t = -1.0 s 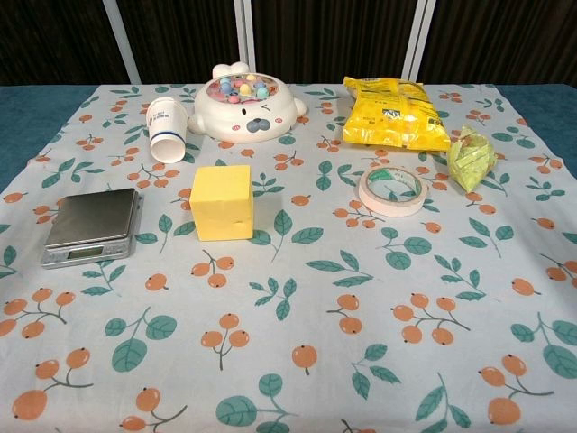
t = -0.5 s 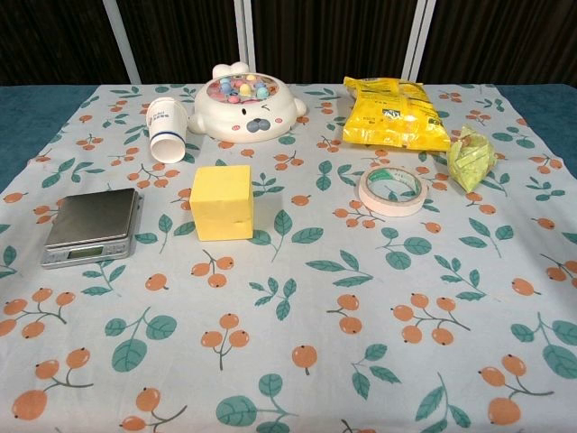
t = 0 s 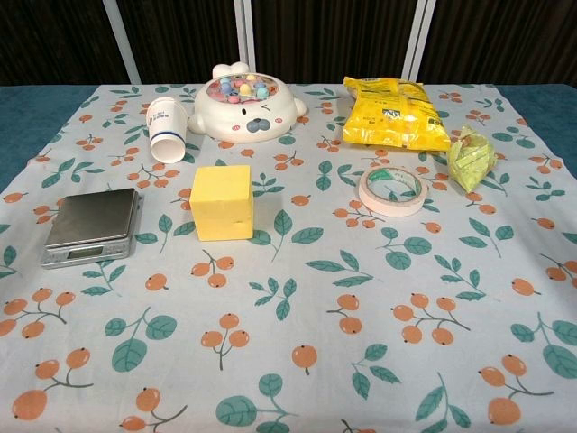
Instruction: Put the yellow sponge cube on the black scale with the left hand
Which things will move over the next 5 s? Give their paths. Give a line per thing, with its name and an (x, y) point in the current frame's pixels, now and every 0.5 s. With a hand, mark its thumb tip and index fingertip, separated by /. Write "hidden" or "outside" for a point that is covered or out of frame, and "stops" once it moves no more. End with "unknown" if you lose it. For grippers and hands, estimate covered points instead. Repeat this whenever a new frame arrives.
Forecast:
left hand: outside outside outside (0, 293)/(36, 254) (0, 288)/(37, 247) (0, 293)/(43, 253) (0, 291)/(43, 251) (0, 293)/(51, 257) (0, 294)/(53, 257) (0, 281)/(48, 239) (43, 189)/(95, 71)

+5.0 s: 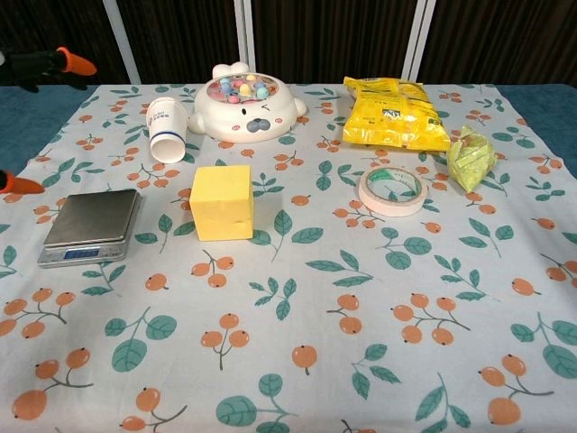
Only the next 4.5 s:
yellow sponge cube: (223, 202) (223, 202) (223, 202) (199, 192) (136, 166) (82, 180) (69, 193) (70, 196) stops
left hand: (43, 189)/(95, 71) (157, 195)/(203, 100) (204, 220)/(244, 146) (195, 210)/(228, 156) (133, 184)/(165, 127) (77, 198)/(113, 141) (63, 211)/(99, 156) (60, 218)/(102, 156) (41, 185)/(83, 91) outside

